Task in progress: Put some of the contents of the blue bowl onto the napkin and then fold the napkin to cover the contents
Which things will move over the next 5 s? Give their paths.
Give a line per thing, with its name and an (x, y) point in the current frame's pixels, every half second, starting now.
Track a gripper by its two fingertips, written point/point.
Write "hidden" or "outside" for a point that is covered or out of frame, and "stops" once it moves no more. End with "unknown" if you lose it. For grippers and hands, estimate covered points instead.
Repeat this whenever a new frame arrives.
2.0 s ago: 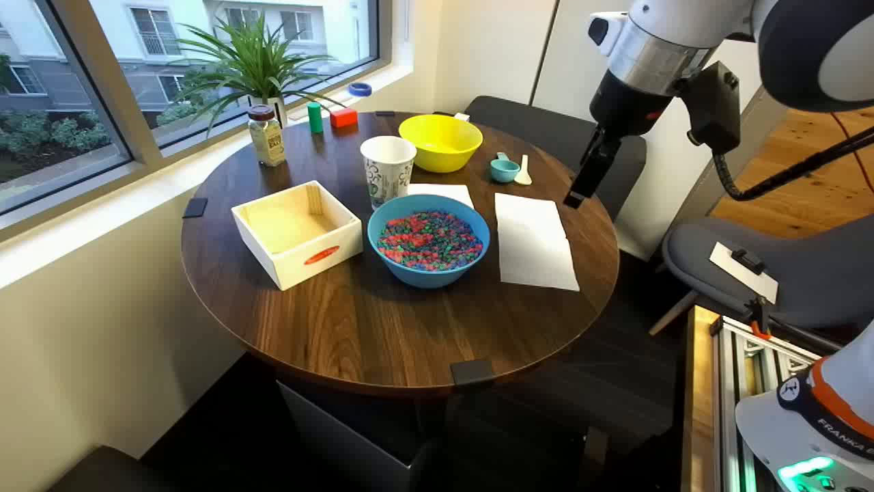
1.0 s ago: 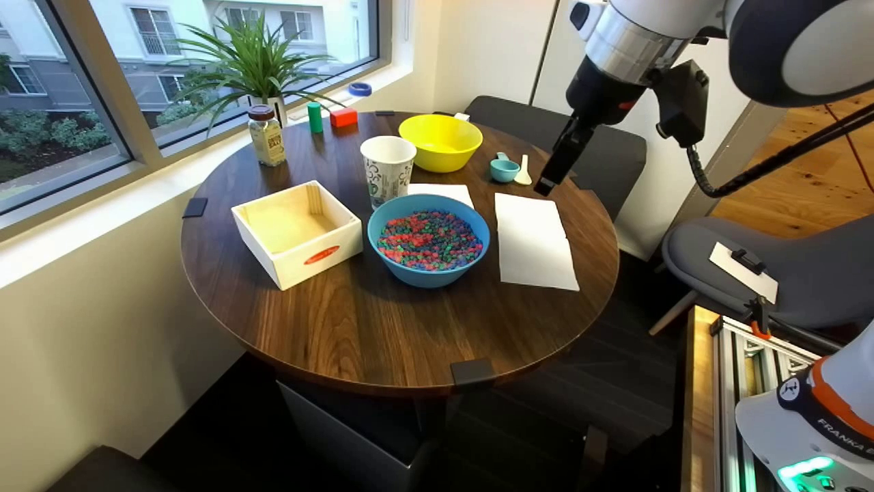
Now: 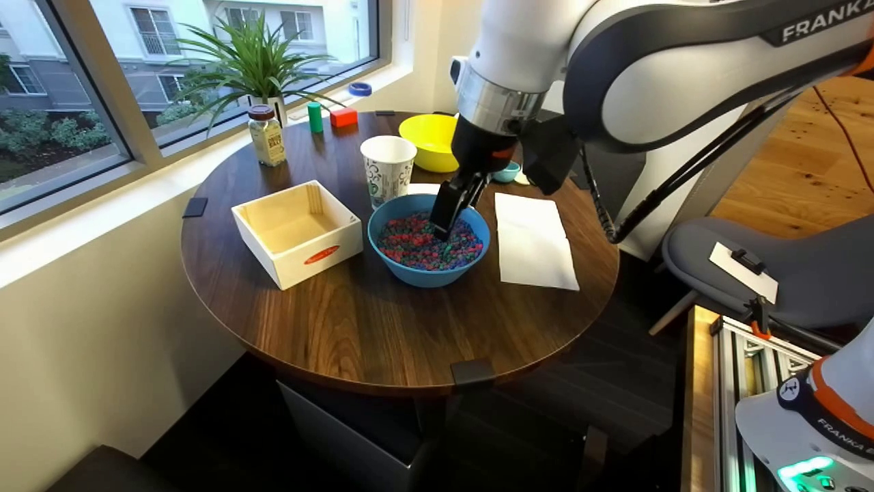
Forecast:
pinch of colorful beads: (430, 238) (430, 238) (431, 236) (431, 231) (432, 226) (448, 217) (483, 205) (523, 206) (533, 206) (527, 211) (520, 216)
gripper: (469, 203)/(443, 236) (453, 208)/(426, 239) (439, 225)/(425, 240) (431, 230)/(428, 234) (429, 224)/(426, 228) (445, 210)/(441, 213) (488, 198)/(485, 201) (529, 202)/(526, 204) (537, 201)/(534, 203) (530, 203)/(527, 206) (524, 212)/(521, 214)

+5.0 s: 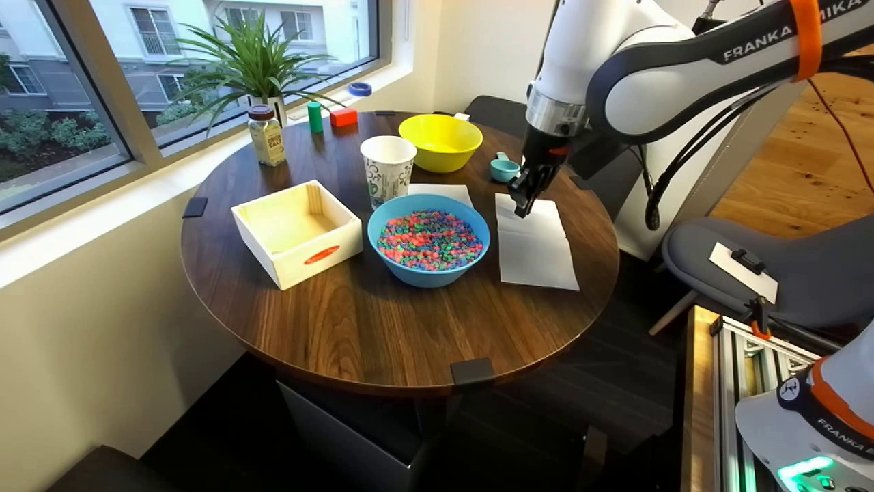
pinch of colorful beads: (422, 245) (422, 245) (422, 245) (422, 245) (422, 245) (422, 245) (422, 245) (422, 245) (422, 243) (422, 238) (434, 229)
gripper: (524, 212)/(521, 214) (524, 213)/(520, 216) (532, 204)/(513, 219) (534, 170)/(506, 191) (501, 152)/(472, 177) (462, 184)/(433, 212) (440, 197)/(410, 227) (444, 214)/(416, 245) (433, 226)/(421, 240) (428, 230)/(425, 234) (425, 225)/(421, 229)

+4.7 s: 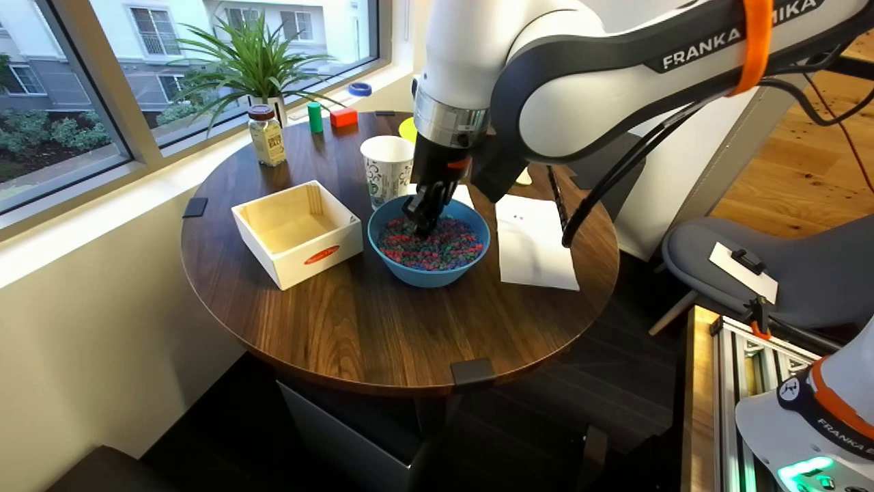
pinch of colorful beads: (422, 236) (440, 225) (459, 213) (487, 204) (530, 202) (531, 204) (533, 205) (532, 208) (526, 212) (524, 214) hidden
gripper: (427, 229)/(424, 233) (424, 225)/(421, 229) (441, 210)/(437, 214) (495, 192)/(490, 196) (537, 198)/(533, 201) (546, 199)/(542, 201) (543, 201)/(539, 204) (534, 204)/(530, 206) (529, 208)/(525, 210) (533, 205)/(520, 213) (537, 193)/(512, 208)

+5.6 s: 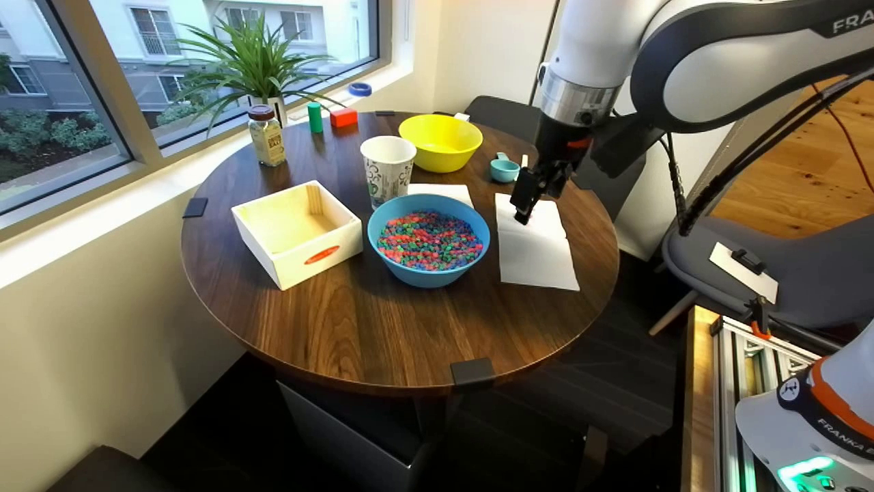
gripper: (552, 196)/(523, 220) (565, 222)/(544, 258) (571, 236)/(556, 278) (566, 249)/(559, 275) (567, 239)/(558, 283) (562, 248)/(554, 287) (556, 258)/(551, 285) (552, 272)/(551, 274) (550, 271)/(550, 271) (545, 249)/(544, 254) (547, 248)/(541, 278)

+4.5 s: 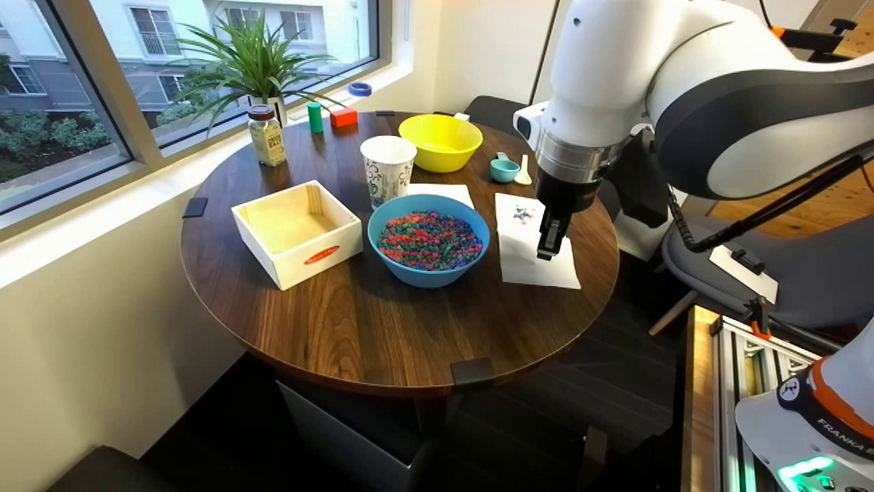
white paper napkin: (535, 242) (535, 242) (535, 242) (533, 243) (532, 241) (531, 234) (531, 228) (535, 222) (540, 218) stops
gripper: (545, 248)/(544, 255) (547, 248)/(541, 280) (547, 253)/(541, 295) (543, 269)/(541, 287) (540, 276)/(540, 276) (538, 263)/(538, 263) (542, 235)/(542, 235) (550, 213)/(550, 214) (555, 204)/(555, 204) (554, 200)/(554, 200) (557, 192)/(550, 201)

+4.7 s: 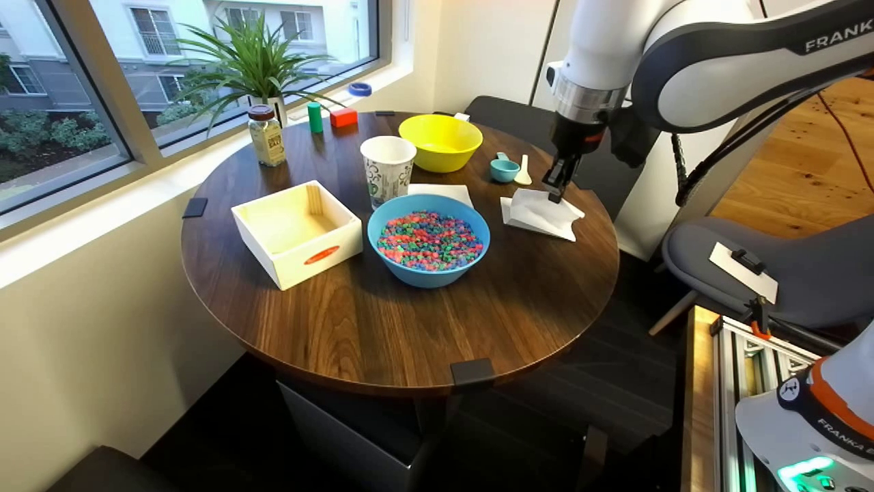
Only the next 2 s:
gripper: (555, 198)/(554, 199) (558, 185)/(546, 201) (562, 164)/(539, 191) (563, 139)/(535, 163) (591, 105)/(556, 127)

